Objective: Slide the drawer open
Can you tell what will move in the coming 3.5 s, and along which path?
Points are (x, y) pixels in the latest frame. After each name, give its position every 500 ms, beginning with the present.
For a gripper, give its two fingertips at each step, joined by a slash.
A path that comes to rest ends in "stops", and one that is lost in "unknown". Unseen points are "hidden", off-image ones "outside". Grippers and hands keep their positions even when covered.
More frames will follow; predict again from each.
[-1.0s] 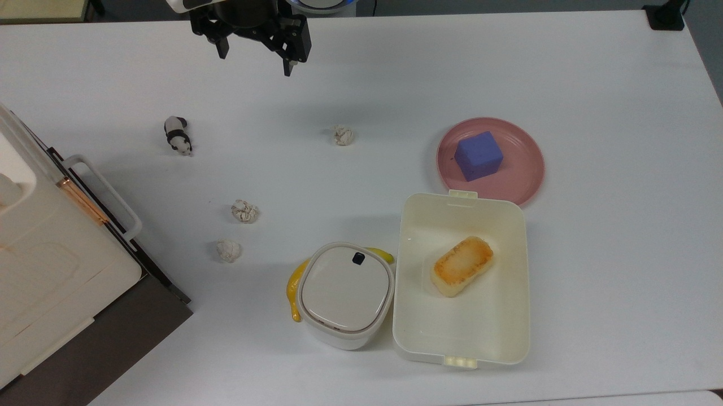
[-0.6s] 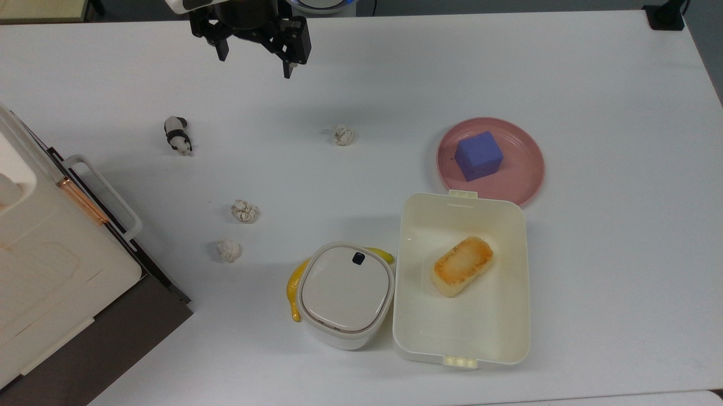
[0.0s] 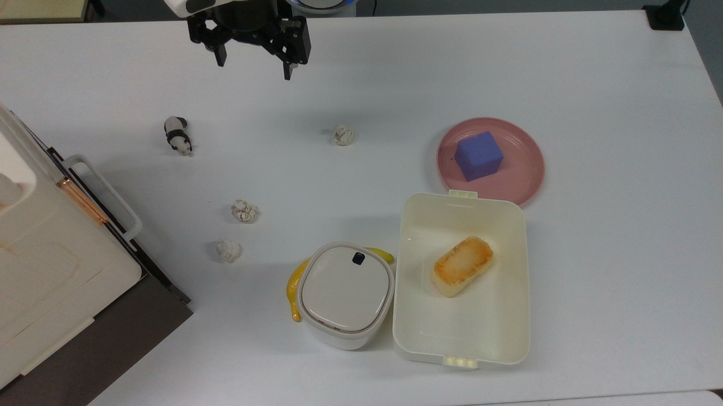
dark drawer with white handle: (102, 208) (102, 208) (102, 208) (102, 208) (102, 208) (102, 208) (103, 207) (116, 197)
gripper: (225, 63)/(284, 75) (159, 100)/(220, 91) (121, 170)/(175, 158) (104, 189)/(147, 181) (105, 191)/(132, 186) (93, 193)/(124, 187) (99, 194)/(125, 189) (144, 169)/(162, 163)

